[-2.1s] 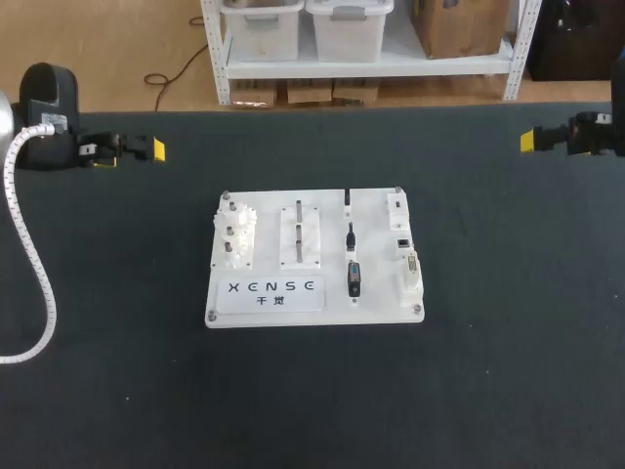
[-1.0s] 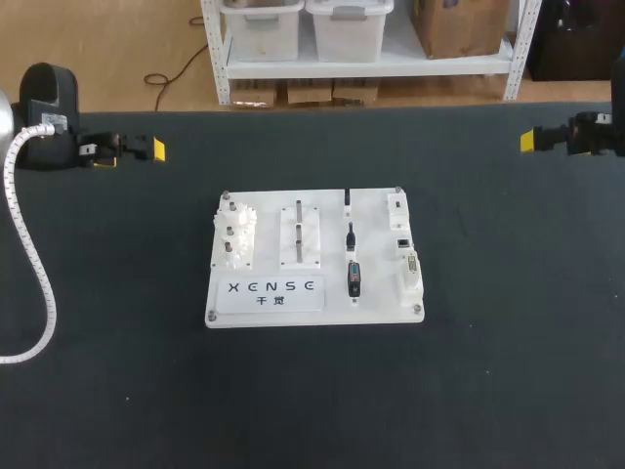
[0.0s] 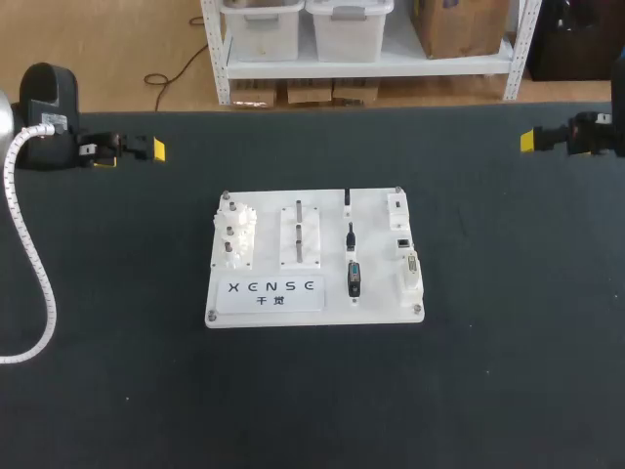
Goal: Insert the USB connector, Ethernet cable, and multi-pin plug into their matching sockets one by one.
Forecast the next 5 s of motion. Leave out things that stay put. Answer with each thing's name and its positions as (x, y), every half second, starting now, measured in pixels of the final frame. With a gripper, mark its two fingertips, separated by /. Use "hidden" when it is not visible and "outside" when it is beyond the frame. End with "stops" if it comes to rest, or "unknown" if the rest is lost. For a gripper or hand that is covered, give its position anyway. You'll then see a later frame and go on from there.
small black USB connector: (348, 197) (348, 197) (348, 197) (348, 197) (348, 197) (348, 197) (348, 197) (348, 197) (348, 197) (348, 194) (366, 179)
robot's right gripper: (525, 146)/(569, 149) (449, 135)/(500, 135) (361, 176)/(417, 168) (322, 184)/(377, 179) (325, 185)/(380, 181) (324, 192)/(378, 191) (336, 196)/(364, 195) (343, 198)/(361, 197) (347, 199)/(355, 199) (348, 195)/(353, 194) (366, 179)/(371, 179)

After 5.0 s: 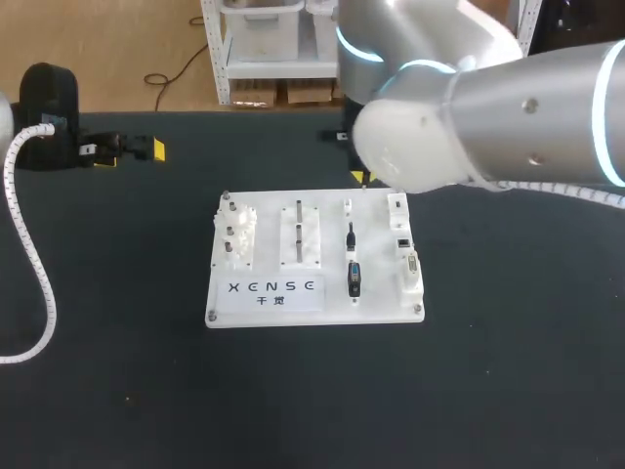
small black USB connector: (366, 179) (386, 189) (401, 197) (401, 196) (400, 195) (400, 196) (399, 197) (398, 197) hidden hidden hidden
robot's right gripper: (366, 179)/(371, 179) (397, 196)/(402, 196) (402, 198)/(407, 198) (400, 197)/(405, 197) (400, 197)/(405, 197) (399, 197)/(405, 197) (400, 201)/(405, 201) (363, 193)/(400, 191) (333, 235)/(390, 230) (343, 243)/(372, 241) (335, 239)/(360, 237)

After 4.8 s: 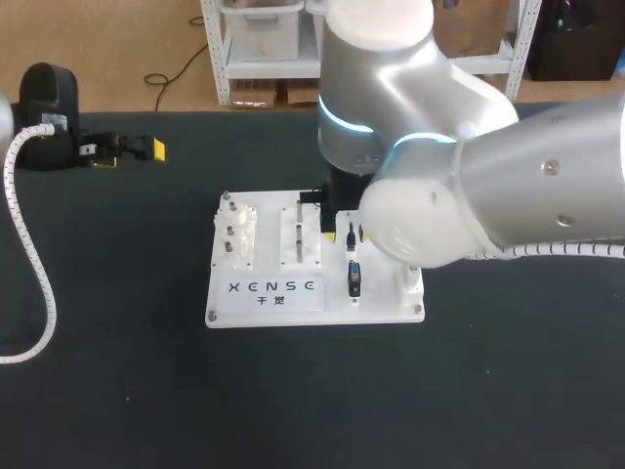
black Ethernet plug: (351, 237) (351, 237) (350, 234) (353, 220) (391, 225) (405, 228) stops
robot's right gripper: (337, 239)/(362, 238) (340, 240)/(363, 239) (347, 241)/(356, 241) (353, 223)/(361, 223) (393, 229)/(402, 229) (403, 232)/(412, 232) (402, 233)/(411, 233) (403, 232)/(412, 232) (402, 230)/(411, 230) (401, 229)/(410, 229) (403, 237)/(412, 237)

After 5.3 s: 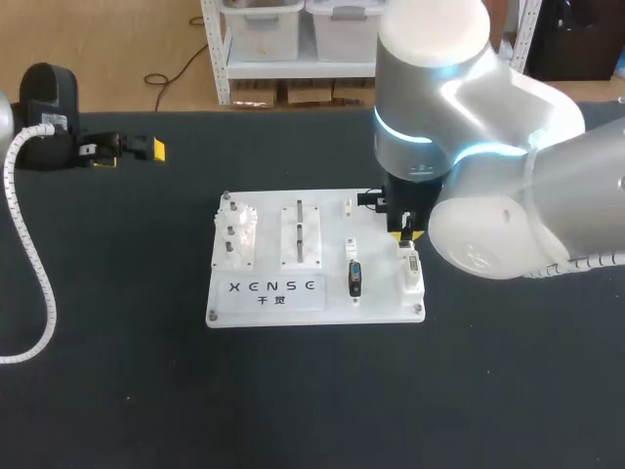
black multi-pin plug: (355, 279) (355, 279) (355, 279) (355, 279) (355, 279) (355, 279) (355, 279) (355, 275) (366, 254) (401, 238) (407, 245)
robot's right gripper: (404, 237)/(413, 237) (396, 232)/(411, 231) (343, 230)/(400, 225) (322, 258)/(383, 254) (327, 270)/(374, 267) (339, 285)/(369, 283) (341, 282)/(367, 281) (350, 279)/(361, 279) (357, 253)/(368, 253) (402, 237)/(413, 237) (411, 249)/(423, 249)

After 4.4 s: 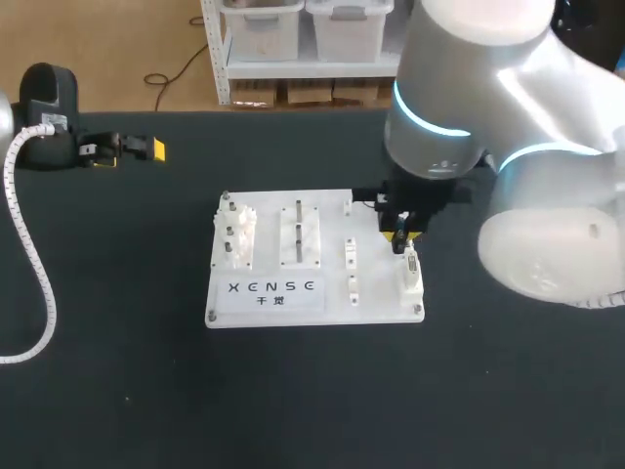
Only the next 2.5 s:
black multi-pin plug: (399, 236) (405, 243) (411, 250) (416, 256) stops
robot's right gripper: (394, 236)/(406, 236) (411, 248)/(423, 248) (411, 257)/(422, 257) stops

